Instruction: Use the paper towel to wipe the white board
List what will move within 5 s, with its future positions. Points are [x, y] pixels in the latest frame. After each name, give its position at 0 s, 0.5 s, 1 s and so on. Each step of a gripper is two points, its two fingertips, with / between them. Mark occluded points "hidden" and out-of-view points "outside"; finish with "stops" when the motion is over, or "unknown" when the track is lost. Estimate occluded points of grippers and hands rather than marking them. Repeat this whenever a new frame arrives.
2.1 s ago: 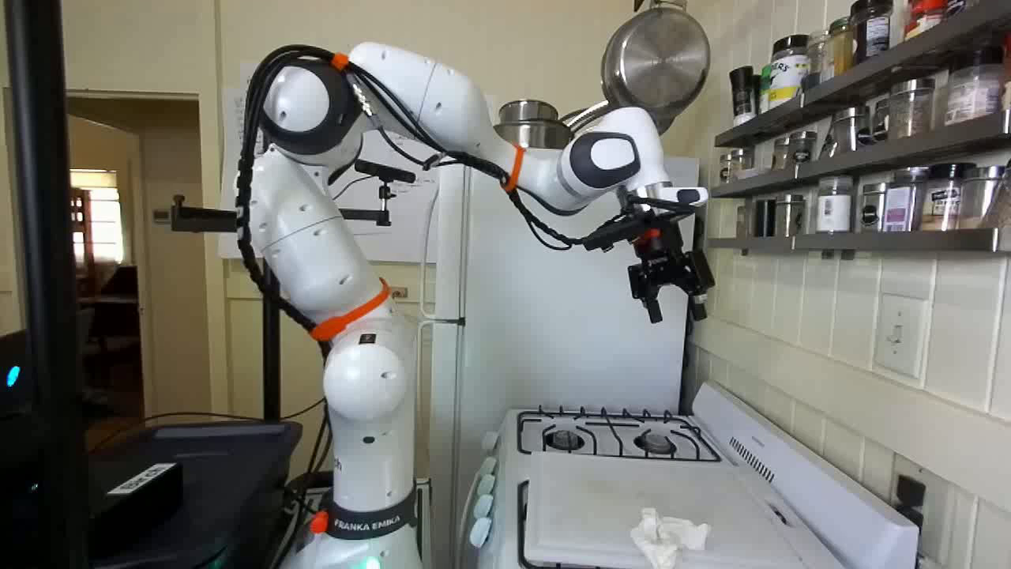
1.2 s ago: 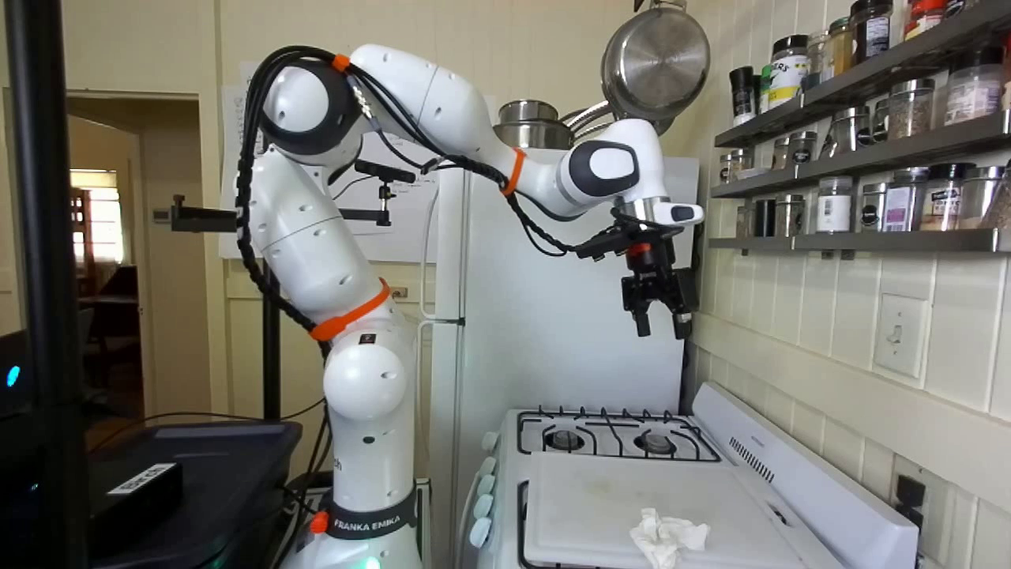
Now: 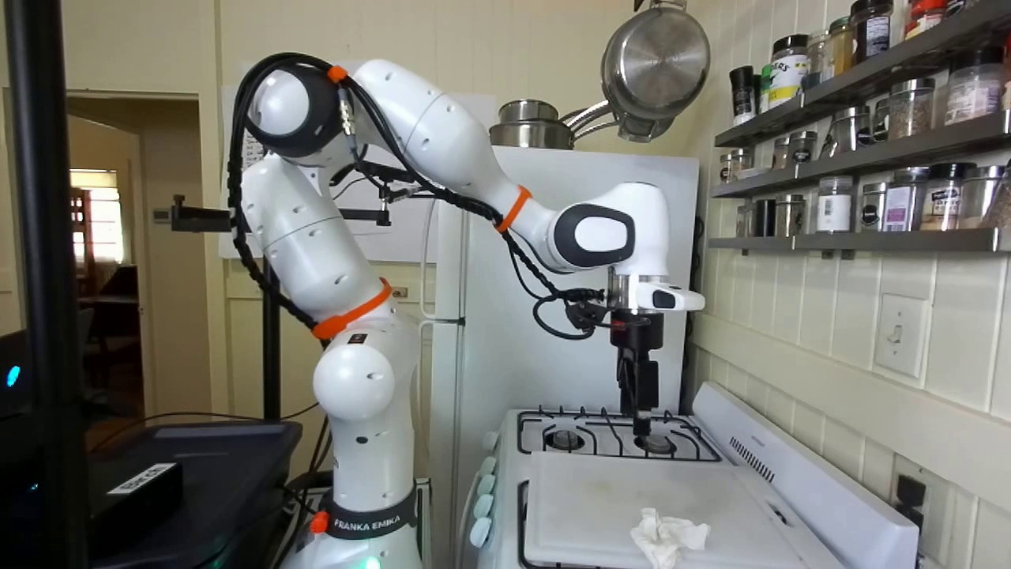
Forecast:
white paper towel: [667, 536] [667, 536] [667, 536] [667, 536] [667, 536] [667, 534] [667, 533] [666, 522] [670, 497] [680, 479] [687, 485]
gripper: [643, 436]/[628, 416] [627, 482]/[624, 460] [635, 508]/[634, 483] [648, 522]/[648, 494] [649, 522]/[648, 494] [651, 528]/[650, 499] [659, 539]/[659, 520] [658, 527]/[658, 525] [663, 491]/[663, 490] [682, 469]/[681, 468] [684, 479]/[684, 478]

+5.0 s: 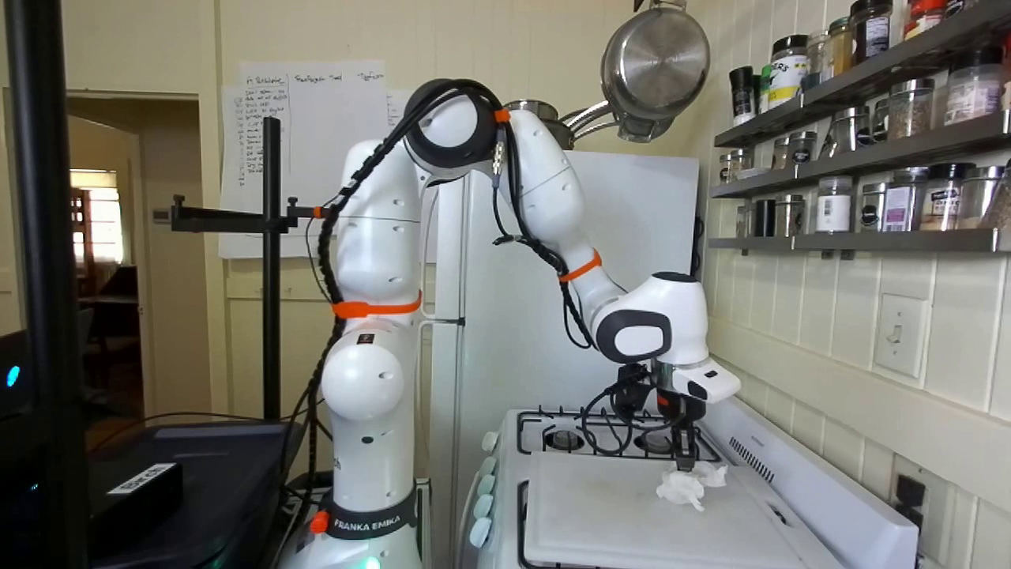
white paper towel: [687, 485] [682, 488] [659, 479] [626, 480] [648, 489] [653, 488] [656, 485] [663, 493] [663, 485] [680, 482] [666, 486]
gripper: [684, 479]/[684, 478] [677, 484]/[677, 482] [647, 472]/[647, 470] [615, 476]/[614, 475] [643, 496]/[643, 494] [671, 493]/[671, 491] [656, 487]/[656, 485] [664, 496]/[664, 494] [660, 483]/[659, 482] [687, 483]/[687, 482] [671, 494]/[671, 492]

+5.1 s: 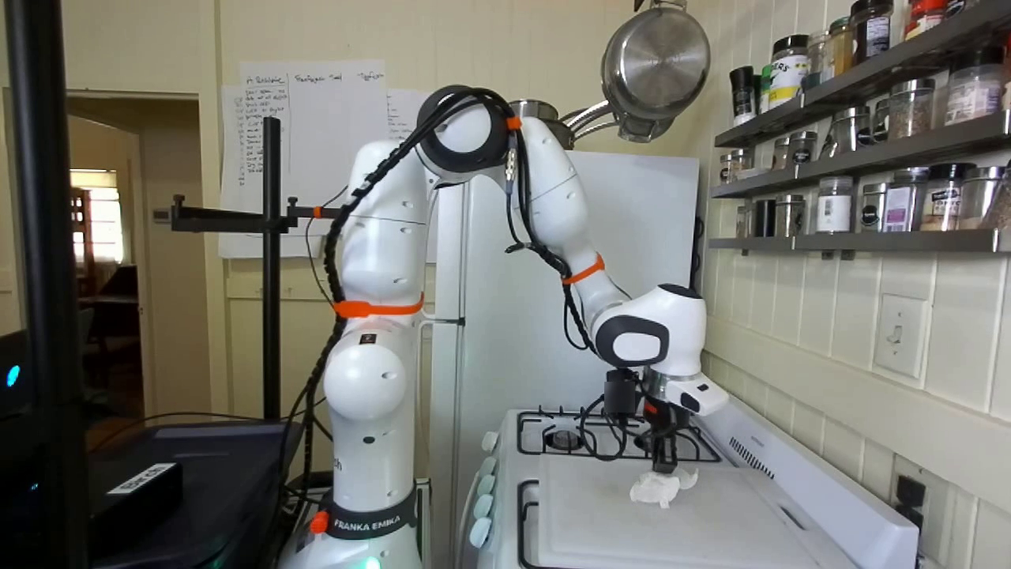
white paper towel: [662, 487] [669, 490] [648, 487] [659, 499] [681, 499] [669, 486] [661, 494] [674, 502] [671, 485] [654, 488] [674, 498]
gripper: [658, 485]/[658, 483] [671, 491]/[671, 490] [644, 481]/[643, 479] [660, 503]/[659, 502] [682, 503]/[682, 502] [662, 481]/[662, 480] [657, 498]/[656, 497] [680, 507]/[680, 505] [666, 484]/[666, 483] [642, 486]/[642, 484] [676, 504]/[675, 503]

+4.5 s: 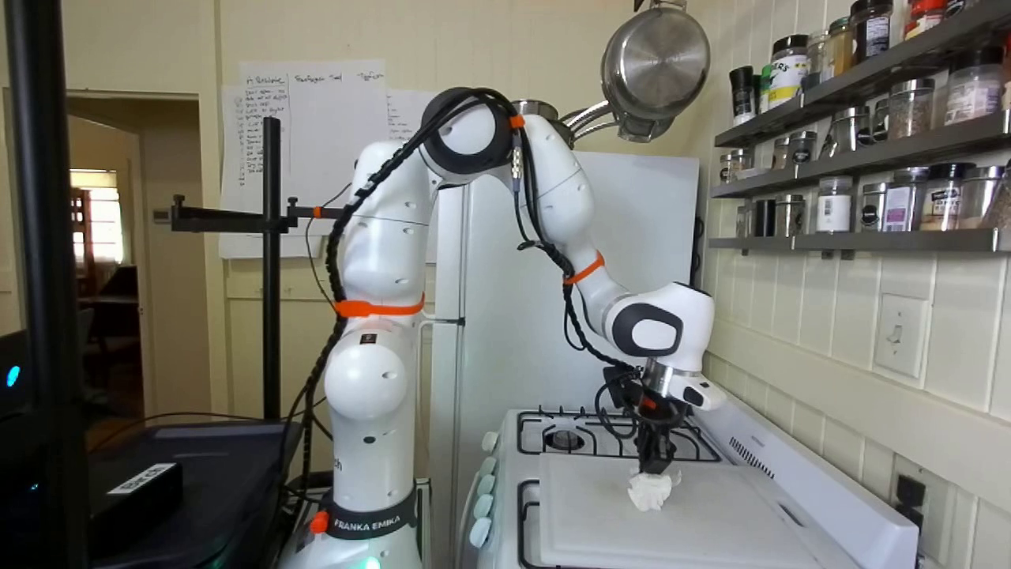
white paper towel: [652, 488] [676, 499] [705, 492] [732, 482] [722, 466] [722, 472] [725, 467] [728, 460] [714, 464] [700, 468] [693, 471]
gripper: [643, 488]/[642, 486] [679, 504]/[678, 503] [707, 499]/[706, 498] [734, 474]/[733, 473] [724, 459]/[723, 457] [724, 464]/[718, 446] [721, 463]/[712, 438] [729, 450]/[722, 426] [712, 451]/[707, 424] [677, 493]/[673, 467] [689, 482]/[682, 457]

